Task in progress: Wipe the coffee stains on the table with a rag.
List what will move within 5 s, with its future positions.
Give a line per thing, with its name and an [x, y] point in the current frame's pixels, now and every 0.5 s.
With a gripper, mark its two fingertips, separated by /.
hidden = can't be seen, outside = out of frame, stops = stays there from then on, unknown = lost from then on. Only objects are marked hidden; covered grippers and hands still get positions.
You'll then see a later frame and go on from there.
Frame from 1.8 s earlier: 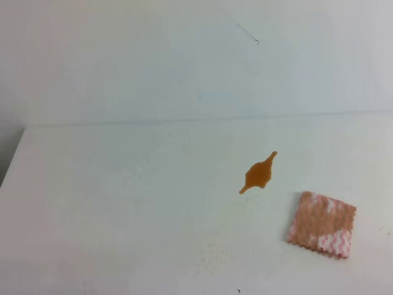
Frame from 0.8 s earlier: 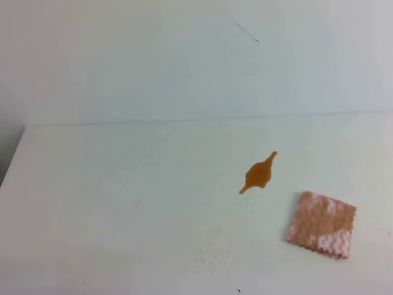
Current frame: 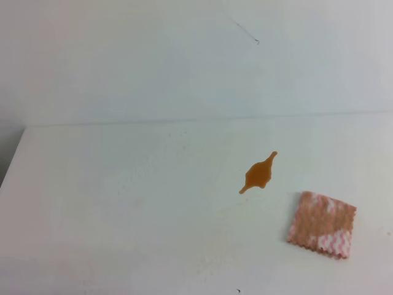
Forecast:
pink and white stained rag: [322, 224] [322, 224] [322, 224] [322, 224] [322, 224] [322, 224] [321, 208] [317, 199] [314, 205] [314, 208] [308, 198]
robot's right gripper: outside outside outside outside [317, 190]/[345, 176] [306, 194]/[332, 180] [311, 169]/[314, 168] [304, 141]/[305, 141] [301, 159]/[312, 153] [287, 181]/[309, 164] [292, 184]/[302, 177]

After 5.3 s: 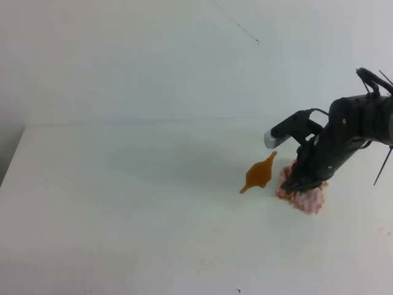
pink and white stained rag: [302, 187] [298, 136] [274, 154] [237, 179] [258, 185] [346, 189] [237, 213] [190, 246] [299, 206] [319, 233] [218, 256]
robot's right gripper: [289, 156]/[291, 154] [286, 109]/[288, 107] [271, 125]/[273, 124] [226, 155]/[228, 153] [244, 167]/[246, 166] [316, 162]/[319, 161] [237, 186]/[239, 184] [174, 227]/[176, 225] [284, 187]/[286, 186] [309, 197]/[312, 196] [201, 232]/[203, 230]

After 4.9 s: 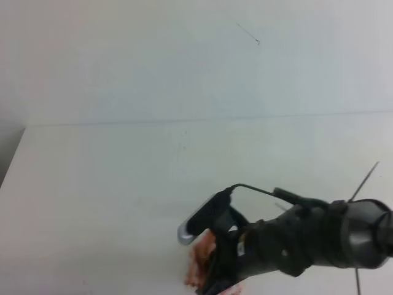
pink and white stained rag: [213, 266] [239, 214] [255, 212] [271, 209] [278, 208] stops
robot's right gripper: [217, 229]/[219, 227] [227, 194]/[230, 192] [278, 176]/[284, 174] [255, 144]/[279, 135] [350, 57]/[354, 55] outside outside outside outside outside outside

